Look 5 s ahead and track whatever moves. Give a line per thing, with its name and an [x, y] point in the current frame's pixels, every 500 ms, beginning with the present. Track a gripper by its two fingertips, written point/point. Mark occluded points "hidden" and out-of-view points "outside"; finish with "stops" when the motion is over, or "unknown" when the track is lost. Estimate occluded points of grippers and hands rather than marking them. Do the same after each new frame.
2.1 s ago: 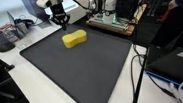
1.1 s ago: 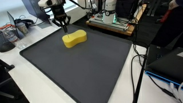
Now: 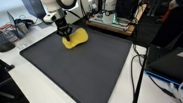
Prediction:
thin wooden stick: [69, 42] [70, 43] [70, 43] [70, 42] [70, 42] [70, 38] [70, 34] [70, 32] [73, 34] [73, 38] [68, 39]
gripper: [68, 39]/[69, 39] [68, 40]/[70, 39] [69, 41]/[70, 40] [69, 41]/[70, 40] [69, 39]/[70, 39] [68, 35]/[69, 35] [68, 30]/[69, 29] [68, 26]/[69, 26] [72, 29]/[73, 29] [72, 35]/[74, 35] [65, 35]/[67, 35]

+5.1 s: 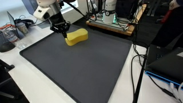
thin wooden stick: [67, 39] [65, 38] [64, 36] [63, 33] [62, 31] [62, 28] [64, 27] [67, 26] [71, 26] [76, 25] [82, 23]
gripper: [65, 35]/[66, 35] [63, 35]/[64, 34] [61, 33]/[63, 32] [61, 30]/[62, 29] [58, 27]/[60, 27] [59, 23]/[61, 23] [63, 22]/[64, 22] [66, 22]/[67, 22] [70, 21]/[71, 21] [79, 21]/[80, 21] [83, 19]/[84, 19]

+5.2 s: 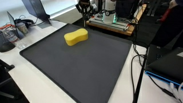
thin wooden stick: [85, 23] [83, 23] [79, 30] [69, 30] [64, 27] [63, 28] [64, 29] [65, 30] [63, 31] stops
gripper: [84, 18]/[85, 18] [82, 18]/[84, 19] [78, 25]/[80, 26] [67, 25]/[68, 26] [59, 22]/[61, 22] [59, 22]/[61, 22] [61, 25]/[63, 25] [63, 27]/[64, 27] [61, 27]/[62, 27] stops

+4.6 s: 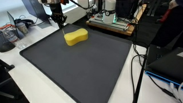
thin wooden stick: [63, 31] [64, 32] [66, 35] [66, 38] [66, 39] [66, 39] [66, 38] [66, 38] [66, 38] [66, 36] [64, 33]
gripper: [61, 27]/[62, 28] [62, 28]/[63, 28] [65, 32]/[66, 32] [65, 35]/[66, 35] [65, 36]/[66, 35] [64, 36]/[66, 36] [64, 36]/[65, 36] [64, 36]/[65, 36] [64, 35]/[65, 35] [63, 34]/[64, 33] [62, 30]/[63, 30]

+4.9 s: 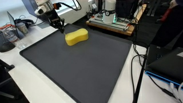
thin wooden stick: [65, 34] [64, 31] [63, 32] [62, 33] [61, 34] [60, 35] [60, 37] [60, 36] [61, 33] [63, 28] [65, 28]
gripper: [62, 31]/[63, 31] [61, 28]/[63, 27] [60, 26]/[61, 26] [59, 28]/[60, 27] [57, 30]/[58, 30] [57, 33]/[58, 33] [58, 33]/[59, 33] [59, 32]/[59, 32] [60, 28]/[60, 28] [62, 24]/[62, 24] [64, 22]/[64, 22]

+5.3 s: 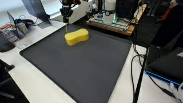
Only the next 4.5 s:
thin wooden stick: [66, 27] [68, 29] [70, 31] [73, 32] [82, 34] [87, 34] [88, 36] [90, 36] [92, 33] [96, 27]
gripper: [65, 22]/[66, 22] [68, 24]/[69, 25] [68, 26]/[70, 26] [72, 27]/[74, 27] [81, 29]/[82, 29] [85, 30]/[87, 30] [87, 33]/[89, 33] [88, 33]/[89, 33] [92, 30]/[93, 30] [95, 22]/[97, 22]

